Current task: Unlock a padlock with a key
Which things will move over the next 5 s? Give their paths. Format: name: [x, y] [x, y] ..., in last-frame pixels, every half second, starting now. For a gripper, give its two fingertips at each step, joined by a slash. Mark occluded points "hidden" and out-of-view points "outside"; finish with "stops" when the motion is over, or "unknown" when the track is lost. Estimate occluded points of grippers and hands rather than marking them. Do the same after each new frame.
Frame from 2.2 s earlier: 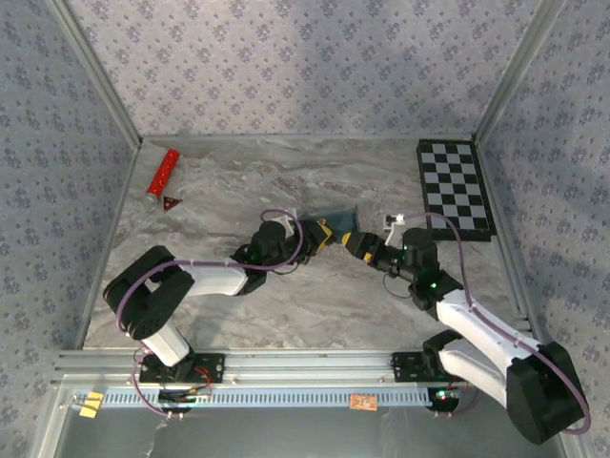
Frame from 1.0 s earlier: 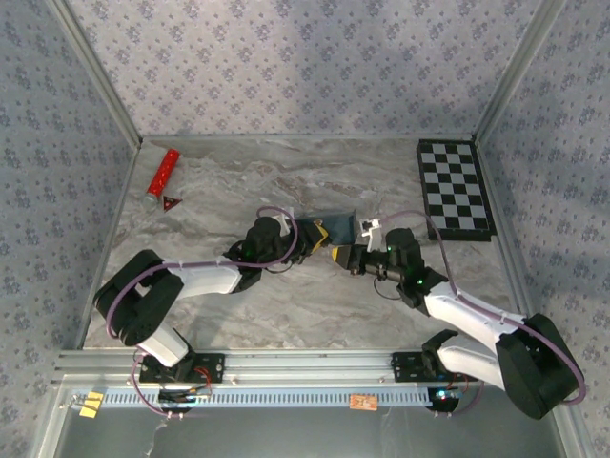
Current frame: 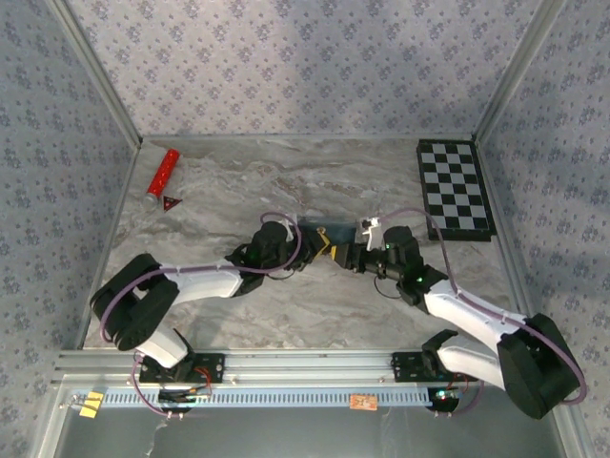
blue Starry Night tin box: [327, 234] [310, 233] [306, 235] [306, 235] [306, 235] [306, 235] [306, 235] [306, 235] [308, 234] [307, 233] [304, 231]
small black padlock: [325, 247] [310, 245] [307, 247] [307, 248] [308, 248] [308, 248] [308, 248] [307, 247] [309, 248] [311, 255] [313, 260]
small silver key: [333, 253] [318, 252] [314, 255] [315, 255] hidden hidden hidden hidden [315, 256] [314, 265] [314, 271]
robot's left gripper: [328, 242]/[330, 240] [309, 239]/[311, 237] [308, 241]/[310, 239] [309, 242]/[311, 240] [310, 243]/[311, 241] [310, 243]/[311, 241] [310, 243]/[311, 241] [310, 241]/[311, 239] [311, 243]/[313, 241] [311, 250]/[314, 249] [313, 259]/[316, 258]
robot's right gripper: [333, 249]/[341, 248] [324, 271]/[334, 261] [317, 272]/[325, 261] [312, 260]/[320, 250] [312, 259]/[319, 251] [314, 258]/[319, 251] [314, 256]/[317, 252] [315, 254]/[316, 253] [316, 257]/[316, 257] [316, 267]/[316, 267] [315, 277]/[315, 277]

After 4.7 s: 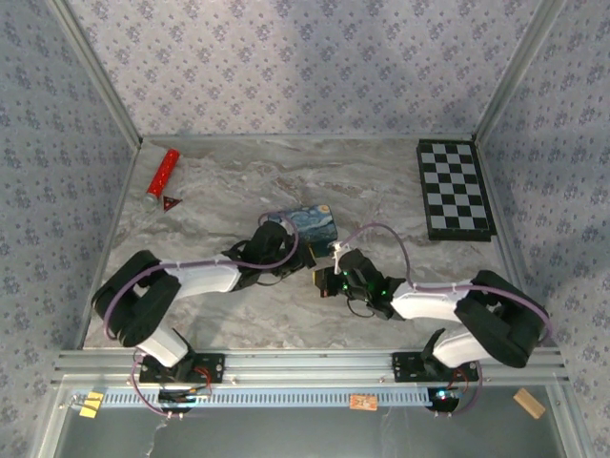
robot's left gripper: [312, 256]/[314, 255] [312, 259]/[315, 258] [305, 258]/[313, 254] [303, 254]/[311, 252] [311, 256]/[321, 253] [310, 256]/[319, 254] [308, 254]/[316, 252] [280, 247]/[290, 245] [259, 233]/[273, 230] [267, 230]/[281, 227] [270, 225]/[283, 223]
robot's right gripper: [316, 273]/[317, 273] [315, 276]/[315, 276] [316, 275]/[316, 275] [318, 275]/[318, 275] [317, 276]/[317, 276] [317, 277]/[323, 277] [332, 263]/[343, 264] [322, 255]/[331, 256] [313, 253]/[321, 253] [307, 258]/[316, 257] [313, 259]/[315, 259]

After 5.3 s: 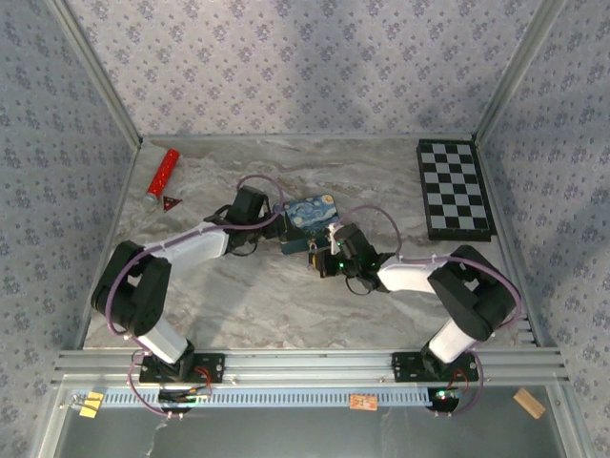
small black padlock: [312, 255] [316, 249] [319, 247] [322, 246] [325, 239] [330, 230] [341, 225] [359, 229] [369, 246] [366, 258] [367, 262]
small silver key: [311, 267] [315, 261] [317, 259] [319, 257] [322, 250] [326, 241] [337, 235] [356, 240] [367, 256] [365, 268] [365, 273]
robot's left gripper: [270, 226]/[283, 223] [275, 232]/[288, 229] [275, 233]/[288, 230] [275, 234]/[288, 230] [277, 244]/[290, 241] [278, 237]/[292, 233] [280, 230]/[294, 226] [258, 230]/[274, 227] [267, 242]/[285, 246] [261, 248]/[280, 252] [252, 245]/[271, 248]
robot's right gripper: [317, 259]/[317, 258] [321, 250]/[321, 250] [327, 248]/[327, 248] [328, 249]/[328, 249] [333, 244]/[333, 244] [333, 233]/[333, 233] [341, 232]/[341, 233] [371, 228]/[371, 229] [373, 249]/[373, 249] [370, 266]/[370, 266] [372, 264]/[378, 267]

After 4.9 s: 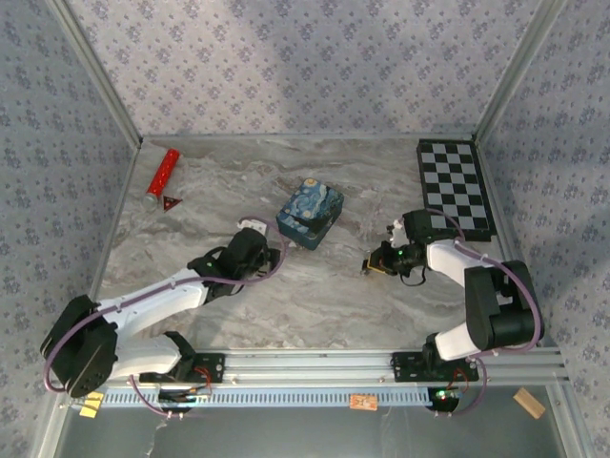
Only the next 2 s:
robot's left gripper: [257, 248]/[276, 251] [211, 233]/[234, 231] [167, 226]/[204, 217] [179, 226]/[213, 227] [177, 220]/[209, 219]
robot's right gripper: [371, 265]/[373, 266] [386, 250]/[398, 253] [416, 226]/[452, 234] [409, 224]/[444, 226] [406, 220]/[439, 219]

